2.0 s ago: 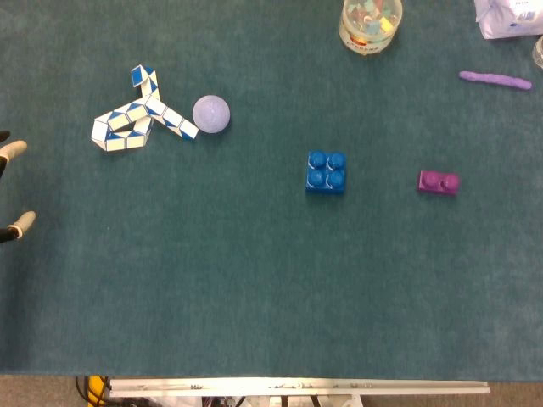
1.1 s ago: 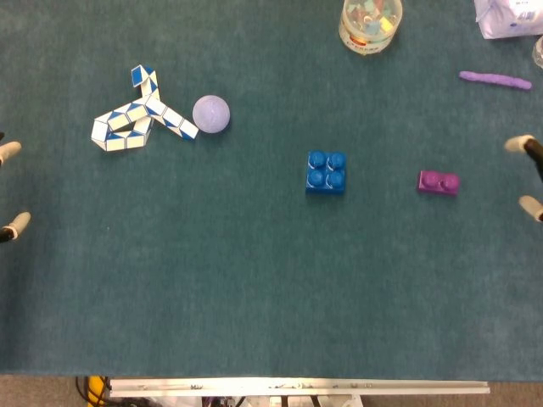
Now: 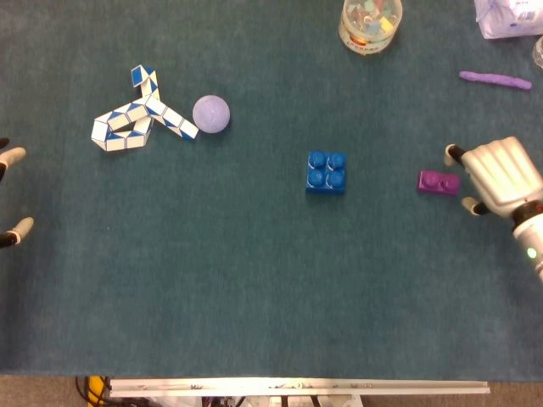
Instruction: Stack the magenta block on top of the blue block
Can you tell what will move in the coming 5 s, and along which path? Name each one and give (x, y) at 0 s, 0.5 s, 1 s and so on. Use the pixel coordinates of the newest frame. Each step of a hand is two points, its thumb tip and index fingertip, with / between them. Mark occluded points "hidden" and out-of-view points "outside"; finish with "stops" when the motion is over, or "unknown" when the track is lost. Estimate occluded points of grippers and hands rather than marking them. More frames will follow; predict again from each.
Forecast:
magenta block: (439, 182) (439, 182) (438, 183) (436, 185) (436, 185) (438, 182) (421, 172) (390, 162) (362, 156) (346, 155) (339, 155)
right robot hand: (464, 200)/(448, 163) (448, 197)/(434, 162) (445, 196)/(432, 166) (441, 196)/(429, 171) (442, 194)/(432, 171) (444, 192)/(434, 170) (428, 182)/(418, 160) (397, 172)/(387, 149) (368, 166)/(358, 143) (352, 166)/(343, 143) (344, 167)/(336, 143)

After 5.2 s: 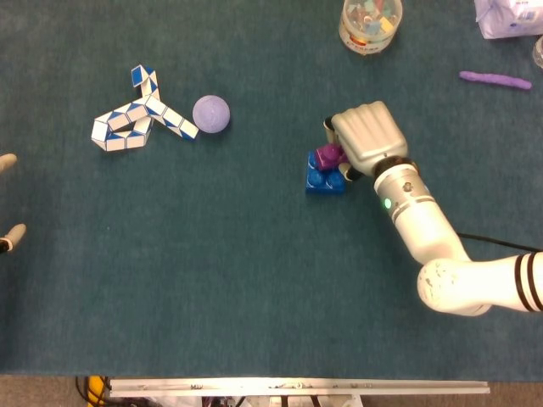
left robot hand: (24, 226)/(15, 157) (24, 226)/(16, 158) (24, 226)/(14, 158) (23, 226)/(14, 159) (22, 227)/(14, 159) (21, 227)/(12, 159) (22, 227)/(14, 158) (23, 226)/(14, 158) (21, 227)/(11, 159) (18, 228)/(7, 160) (14, 229)/(3, 161)
right robot hand: (341, 166)/(333, 142) (341, 170)/(332, 148) (338, 172)/(328, 149) (338, 168)/(329, 145) (336, 171)/(326, 145) (332, 171)/(321, 146) (333, 171)/(320, 144) (333, 181)/(303, 128) (336, 198)/(299, 135) (331, 203)/(295, 134) (325, 206)/(293, 134)

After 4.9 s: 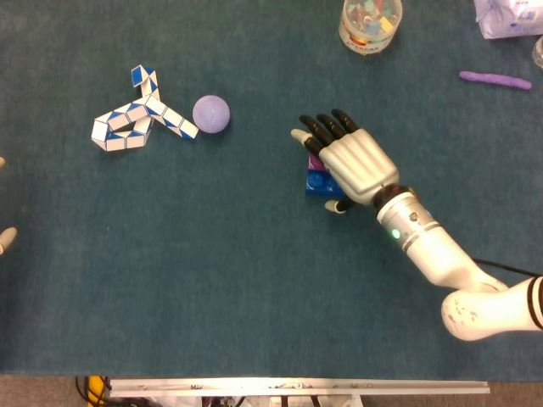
right robot hand: (327, 204)/(293, 132) (322, 210)/(292, 138) (321, 210)/(292, 137) (318, 211)/(289, 133) (320, 208)/(293, 131) (321, 207)/(295, 131) (318, 208)/(295, 133) stops

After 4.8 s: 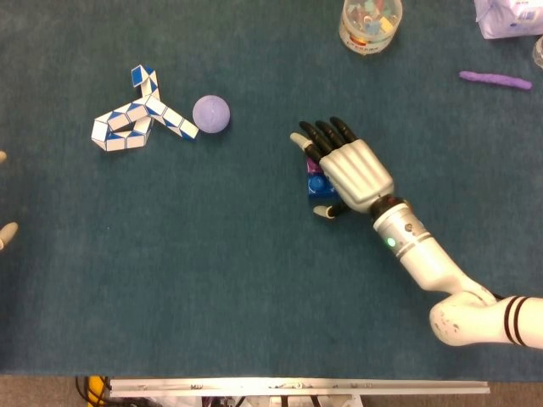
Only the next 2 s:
left robot hand: (16, 224)/(5, 155) (14, 223)/(3, 153) (8, 216)/(0, 148) (4, 209)/(0, 142) outside
right robot hand: (315, 209)/(292, 136) (316, 203)/(296, 125) (374, 189)/(360, 102) (481, 170)/(469, 104) outside

